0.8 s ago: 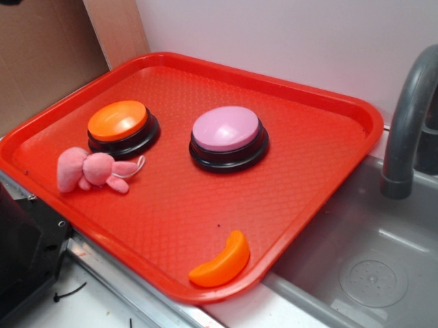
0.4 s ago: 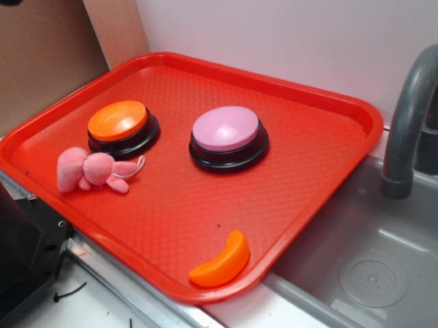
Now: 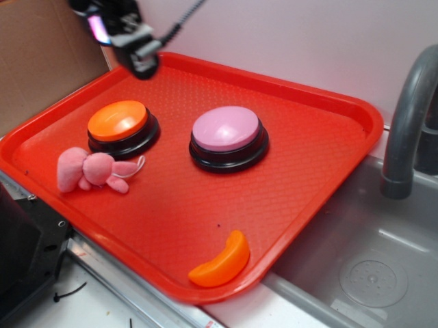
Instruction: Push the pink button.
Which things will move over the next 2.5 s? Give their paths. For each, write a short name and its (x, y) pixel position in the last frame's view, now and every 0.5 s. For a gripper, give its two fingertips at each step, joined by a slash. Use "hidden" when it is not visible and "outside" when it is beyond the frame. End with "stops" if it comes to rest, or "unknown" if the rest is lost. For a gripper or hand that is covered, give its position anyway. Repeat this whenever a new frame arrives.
robot's right gripper: (119, 48)/(149, 72) (204, 82)/(230, 111) (213, 97)/(238, 125) (208, 107)/(232, 135) (193, 85)/(219, 111) (184, 69)/(212, 93)

